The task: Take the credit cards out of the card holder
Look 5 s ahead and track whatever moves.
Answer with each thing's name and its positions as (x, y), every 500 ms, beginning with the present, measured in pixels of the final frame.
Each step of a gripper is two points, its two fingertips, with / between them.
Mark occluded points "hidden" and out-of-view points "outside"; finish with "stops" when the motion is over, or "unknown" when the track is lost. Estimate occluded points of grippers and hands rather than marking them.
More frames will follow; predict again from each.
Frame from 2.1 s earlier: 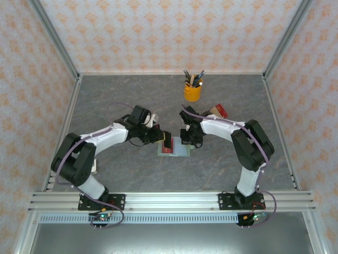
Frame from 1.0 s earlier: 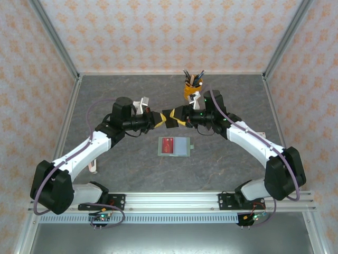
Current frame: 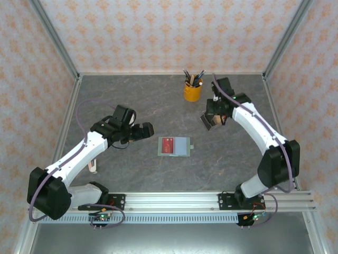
robot's left gripper: (134, 137)/(151, 132) (133, 139)/(151, 135) (133, 139)/(151, 135) (133, 139)/(151, 135) (135, 145)/(152, 140) (142, 146)/(157, 140) (154, 143)/(163, 139) (160, 141)/(165, 139) (161, 143)/(164, 142) stops
robot's right gripper: (213, 109)/(213, 109) (212, 109)/(212, 109) (212, 113)/(212, 113) (209, 113)/(214, 112) (201, 123)/(209, 123) (176, 136)/(186, 140) (169, 141)/(175, 144) (171, 143)/(175, 144) stops

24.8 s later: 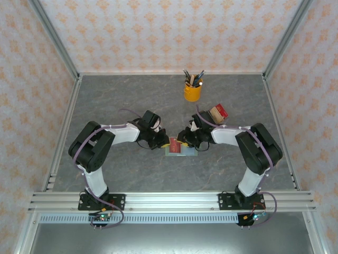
robot's right gripper: (178, 141)/(181, 143) (181, 143)/(183, 144) (180, 143)/(181, 144) (180, 144)/(181, 145) (180, 145)/(181, 145) (187, 142)/(188, 142) (181, 145)/(183, 146) (180, 148)/(182, 150) (180, 150)/(183, 151) (180, 152)/(181, 152) (183, 148)/(183, 148)

